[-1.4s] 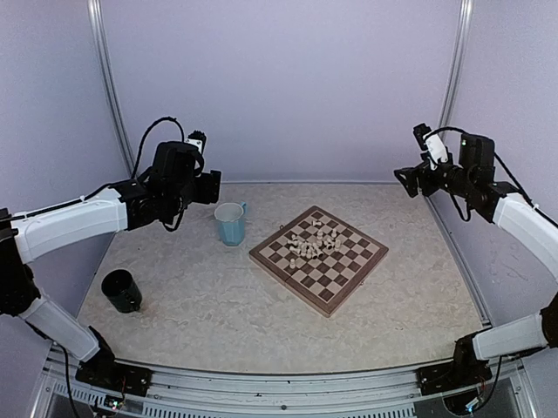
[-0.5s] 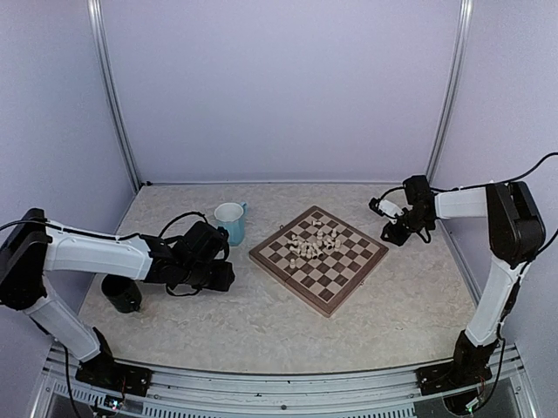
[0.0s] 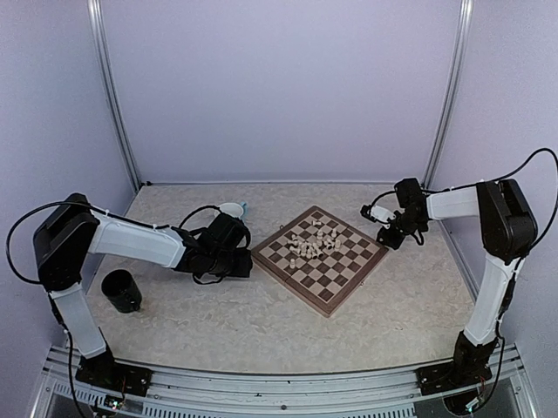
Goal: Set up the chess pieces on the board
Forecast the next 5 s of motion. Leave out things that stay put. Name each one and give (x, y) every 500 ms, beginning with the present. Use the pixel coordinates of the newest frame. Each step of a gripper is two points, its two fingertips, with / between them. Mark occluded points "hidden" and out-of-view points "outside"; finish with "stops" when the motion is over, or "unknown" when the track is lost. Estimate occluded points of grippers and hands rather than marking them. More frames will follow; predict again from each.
wooden chessboard: (318, 259) (316, 261) (313, 264) (311, 268) (310, 275) (310, 280) stops
tall white chess piece: (320, 236) (317, 238) (314, 241) (311, 246) (311, 253) (311, 259) stops
white chess piece: (337, 245) (334, 248) (330, 252) (326, 258) (323, 267) (322, 274) stops
white pawn: (330, 246) (326, 249) (323, 251) (319, 257) (316, 265) (316, 272) stops
white pawn: (292, 263) (286, 264) (280, 264) (274, 266) (270, 267) stops
robot's left gripper: (236, 264)/(251, 265) (267, 226)/(290, 225) (277, 220)/(299, 218) (277, 230)/(297, 228) (284, 231)/(302, 231) (290, 235)/(309, 236) (290, 233)/(308, 235) (257, 170)/(280, 173) (225, 198)/(249, 202) (226, 193)/(249, 197) (227, 193)/(250, 197)
robot's right gripper: (378, 243)/(381, 238) (379, 254)/(382, 248) (377, 258)/(381, 252) (374, 268)/(377, 262) (372, 280)/(373, 274) (371, 294)/(371, 288) (373, 292)/(373, 285) (351, 239)/(354, 225) (313, 264)/(315, 251) (312, 264)/(313, 257) (311, 260)/(312, 256)

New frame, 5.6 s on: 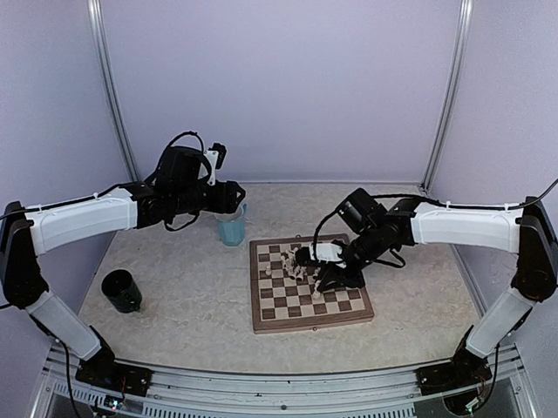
tall white chess piece: (316, 290) (317, 306) stops
white chess piece: (322, 276) hidden hidden hidden hidden (322, 276) (322, 276) (322, 276) (320, 278) (324, 280) (333, 284)
white pawn: (316, 274) hidden hidden hidden hidden (316, 274) (316, 274) (316, 274) (313, 275) (318, 280) (330, 289)
robot's left gripper: (221, 191)/(244, 194) (221, 194)/(243, 197) (221, 194)/(244, 197) (222, 196)/(244, 199) (222, 196)/(244, 199) (238, 203)/(259, 210) (253, 229)/(272, 240) stops
robot's right gripper: (319, 289)/(318, 283) (319, 305)/(318, 299) (320, 305)/(320, 299) (322, 308)/(320, 296) (319, 291)/(317, 277) (338, 248)/(340, 240) (337, 260)/(339, 252) (325, 284)/(326, 274) (322, 283)/(323, 276) (327, 276)/(327, 274) (339, 283)/(339, 281)

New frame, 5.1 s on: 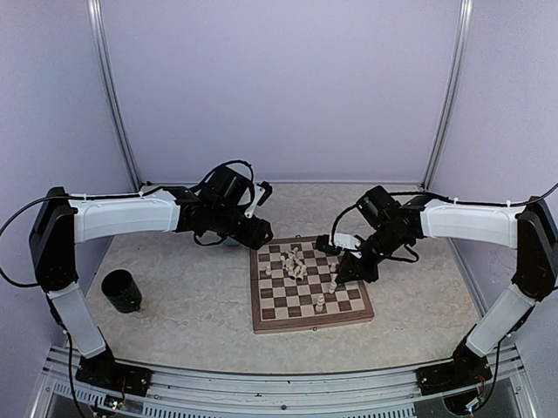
white chess piece: (334, 285) (325, 228) (321, 223) (323, 220) (325, 221) (328, 231) (332, 241) stops
white pawn: (331, 290) (319, 236) (312, 233) (315, 230) (307, 239) (283, 270) (259, 302) (261, 305) (264, 303) stops
robot's left gripper: (253, 228)/(271, 238) (269, 237)/(284, 250) (297, 228)/(308, 240) (308, 230)/(316, 238) (315, 233)/(317, 235) (306, 234)/(309, 235) (253, 302)/(256, 303) (257, 307)/(260, 308) (260, 304)/(263, 305) stops
robot's right gripper: (337, 280)/(337, 278) (330, 226)/(331, 224) (328, 222)/(327, 220) (330, 218)/(329, 216) (330, 218)/(329, 216) (334, 235)/(335, 233) (337, 241)/(337, 238) stops

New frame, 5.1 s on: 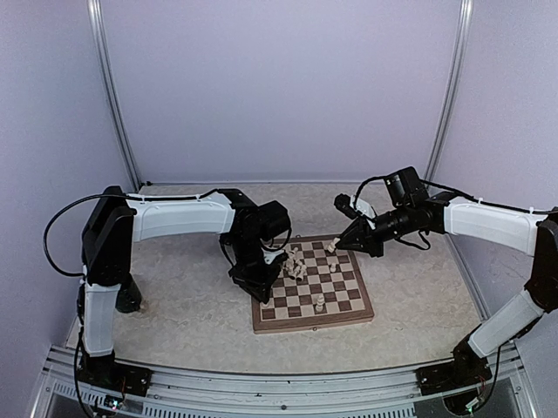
white pawn: hidden hidden (268, 271) (268, 271) (268, 271) (268, 271) (268, 271) hidden (279, 292) (280, 295) (281, 299)
robot's left gripper: (263, 301)/(266, 302) (263, 298)/(269, 300) (261, 271)/(273, 275) (273, 238)/(288, 243) (267, 250)/(282, 255) (260, 262)/(272, 266) (269, 268)/(271, 269) (280, 280)/(283, 281) (282, 287)/(284, 289) (282, 292)/(285, 293) (283, 297)/(285, 298)
robot's right gripper: (338, 245)/(338, 242) (338, 245)/(338, 242) (338, 245)/(338, 243) (331, 235)/(331, 232) (332, 243)/(333, 241) (333, 244)/(333, 241) stops

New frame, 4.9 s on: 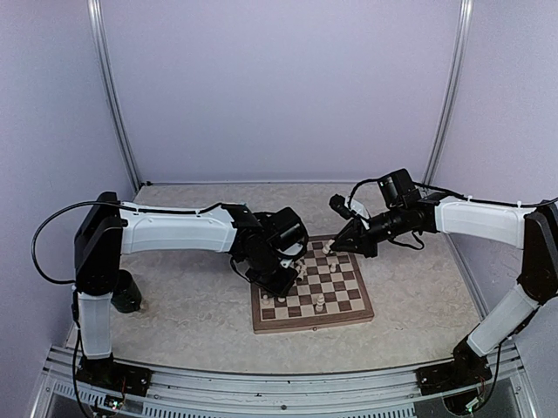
white chess piece: (328, 246) (328, 246) (328, 248) (328, 257) (331, 278) (333, 288) (337, 287) (337, 287) (336, 287) (340, 273) (350, 250)
robot's left gripper: (282, 294)/(285, 295) (282, 298)/(285, 299) (277, 296)/(285, 301) (289, 262)/(304, 269) (291, 259)/(306, 266) (294, 258)/(308, 264) (321, 263)/(332, 272) (324, 278)/(331, 289) (331, 284)/(334, 289) (331, 283)/(332, 285) (346, 248)/(347, 251)
robot's right gripper: (332, 247)/(332, 245) (332, 248)/(332, 245) (332, 248)/(332, 245) (331, 258)/(332, 256) (334, 280)/(335, 277) (334, 296)/(335, 282) (362, 277)/(364, 265) (373, 263)/(375, 253) (372, 264)/(374, 254) (371, 256)/(373, 247) (364, 243)/(363, 240)

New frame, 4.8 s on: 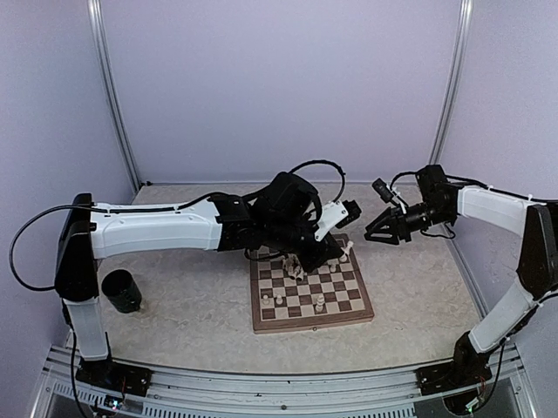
white chess piece: (347, 250) (353, 251) (357, 251) (358, 255) (356, 255) (355, 255) (358, 263) (360, 272) (357, 287) stops
robot's left gripper: (340, 252)/(341, 255) (346, 252)/(348, 255) (350, 253)/(351, 255) (348, 256)/(349, 258) (348, 255)/(350, 257) (346, 252)/(348, 254) (345, 254)/(346, 257) (313, 270)/(315, 272) (309, 273)/(312, 275) (305, 277)/(307, 279) (295, 279)/(298, 281)
robot's right gripper: (366, 237)/(368, 230) (367, 243)/(361, 242) (364, 246)/(359, 245) (363, 247)/(360, 246) (362, 248)/(357, 247) (361, 249)/(358, 248) (361, 243)/(360, 242) (364, 272)/(364, 269) (357, 289)/(357, 285) (355, 294)/(356, 286) (356, 288)/(358, 272)

